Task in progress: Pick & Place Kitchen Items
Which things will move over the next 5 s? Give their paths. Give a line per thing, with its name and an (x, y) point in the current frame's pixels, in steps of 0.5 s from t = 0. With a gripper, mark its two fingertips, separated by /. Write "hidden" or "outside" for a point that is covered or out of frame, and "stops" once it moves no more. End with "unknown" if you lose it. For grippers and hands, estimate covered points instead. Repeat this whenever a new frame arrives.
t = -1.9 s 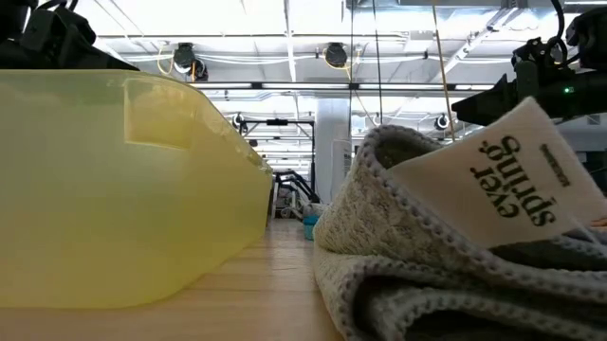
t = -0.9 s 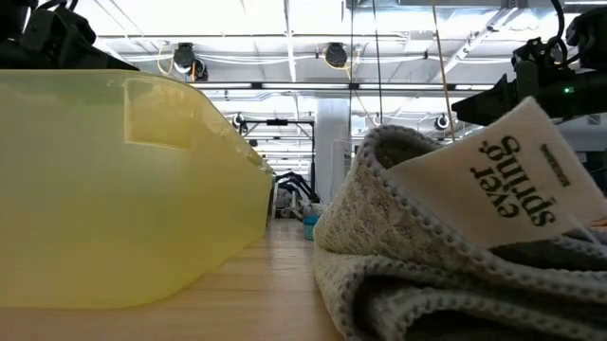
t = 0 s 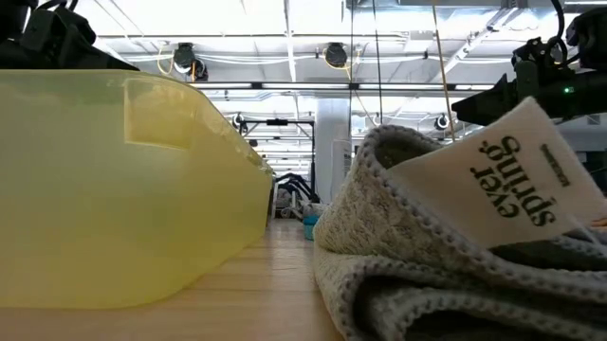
robot's left gripper: (165, 86)/(154, 59) (165, 86)/(154, 59) (165, 86)/(154, 59) (165, 86)/(155, 59) (165, 86)/(154, 59) (165, 86)/(154, 59) (165, 86)/(155, 59) (165, 86)/(154, 59) (165, 86)/(154, 59) (166, 79)/(157, 53) (165, 38)/outside
robot's right gripper: (458, 119)/(460, 125) (457, 82)/(458, 100) (453, 141)/(467, 156) (462, 199)/(490, 207) (450, 210)/(475, 220) (454, 204)/(466, 210) (456, 204)/(459, 205) (444, 153)/(444, 153) (442, 74)/(442, 74) (447, 46)/(447, 46) (446, 60)/(446, 60)

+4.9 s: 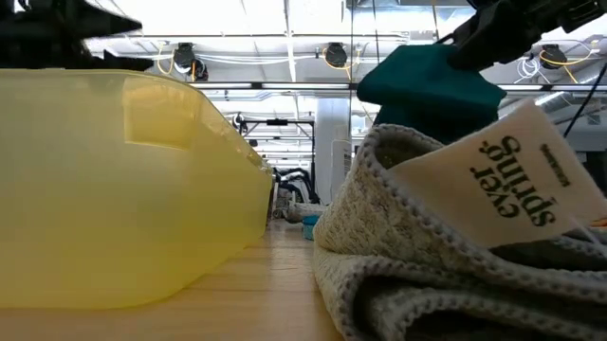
dark green cloth napkin: (430, 97) (421, 98) (420, 99) (416, 95) (419, 95) (404, 90) (393, 84) (372, 75) (349, 61) (335, 39) (333, 41)
robot's left gripper: (166, 47)/(155, 8) (173, 64)/(170, 19) (190, 98)/(201, 59) (279, 21)/outside (388, 28)/outside (407, 54)/outside (409, 48)/outside (411, 40)/(411, 38) (360, 10)/(360, 9) outside outside
robot's right gripper: (450, 58)/(450, 58) (442, 65)/(442, 65) (442, 65)/(442, 65) (439, 60)/(439, 60) (441, 62)/(441, 62) (428, 56)/(428, 56) (420, 56)/(420, 56) (416, 54)/(416, 54) (432, 50)/(426, 57) (403, 44)/(399, 58) (385, 43)/(374, 64)

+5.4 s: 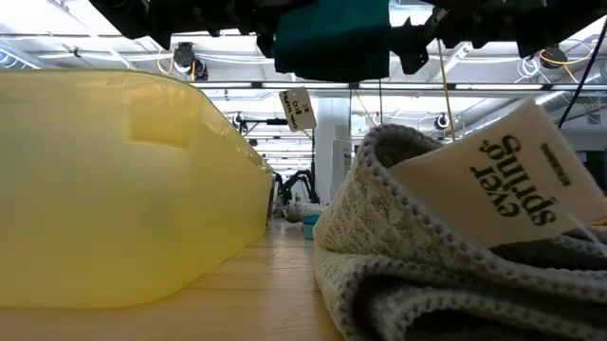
dark green cloth napkin: (332, 39) (334, 39) (335, 39) (334, 41) (325, 45) (319, 52) (319, 54) (304, 53) (230, 53) (165, 80) (175, 156)
robot's left gripper: outside outside outside outside outside (323, 25)/outside (325, 25)/outside (328, 11)/(328, 7) (247, 6)/(247, 6) (184, 44)/(183, 43) (211, 108)/(210, 108)
robot's right gripper: outside/(374, 29) (358, 20)/(350, 48) (362, 17)/(361, 18) (363, 21)/(363, 21) (348, 21)/(348, 21) (345, 29)/(345, 29) (345, 29)/(345, 29) (346, 33)/(346, 33) (375, 3)/(369, 9) (381, 5)/(376, 11) (381, 5)/(376, 11)

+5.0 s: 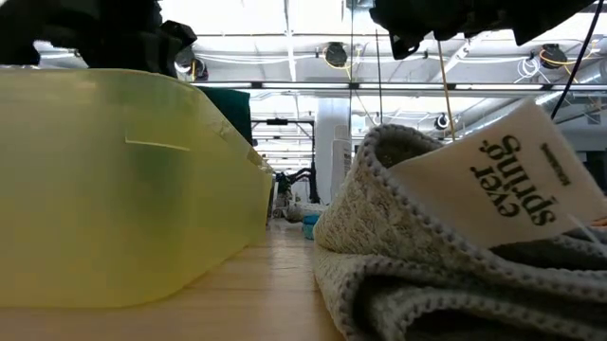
dark green cloth napkin: (175, 156) (170, 172) (167, 179) (165, 180) (144, 204) (123, 227) (116, 233) stops
robot's left gripper: (211, 108)/(210, 108) (204, 119)/(200, 120) (196, 121)/(191, 120) (192, 126)/(177, 112) (162, 119)/(110, 57) (211, 65)/(182, 29) (211, 62)/(199, 36) (208, 83)/(202, 62) stops
robot's right gripper: (381, 5)/(376, 11) (381, 6)/(376, 12) (381, 6)/(376, 12) (382, 10)/(377, 16) (382, 10)/(377, 16) (392, 14)/(387, 20) (425, 13)/(419, 20) (449, 95)/(441, 107) (461, 179)/(454, 195) (496, 208)/(485, 227) (491, 219)/(488, 221)

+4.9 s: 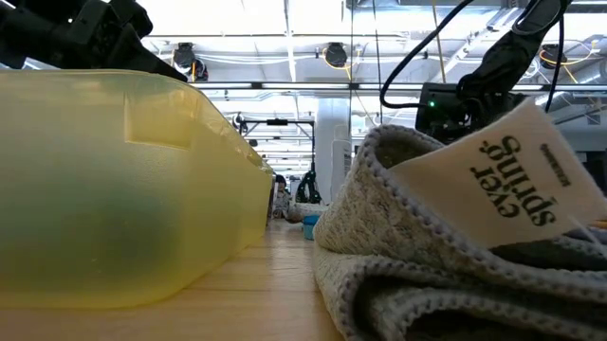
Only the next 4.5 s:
orange cloth napkin: hidden hidden hidden hidden (411, 140) (411, 140) (409, 140) (356, 87) (240, 50) (114, 28)
blue folded cloth: (332, 227) (332, 227) (330, 227) (328, 227) (325, 227) (325, 227) (322, 227) (309, 227) (303, 227) (303, 227)
robot's left gripper: (208, 83)/(202, 64) (211, 76)/(206, 53) (224, 76)/(228, 50) (308, 22)/outside (401, 50)/(419, 28) (404, 88)/(424, 70) (409, 97)/(420, 88) (382, 23)/(383, 22) outside outside
robot's right gripper: (494, 217)/(488, 223) (470, 202)/(470, 202) (448, 124)/(448, 124) (426, 105)/(426, 105) (423, 107)/(423, 107) (422, 106)/(422, 106) (420, 103)/(420, 103) (423, 68)/(422, 68) (442, 60)/(441, 61) (441, 58)/(440, 59)

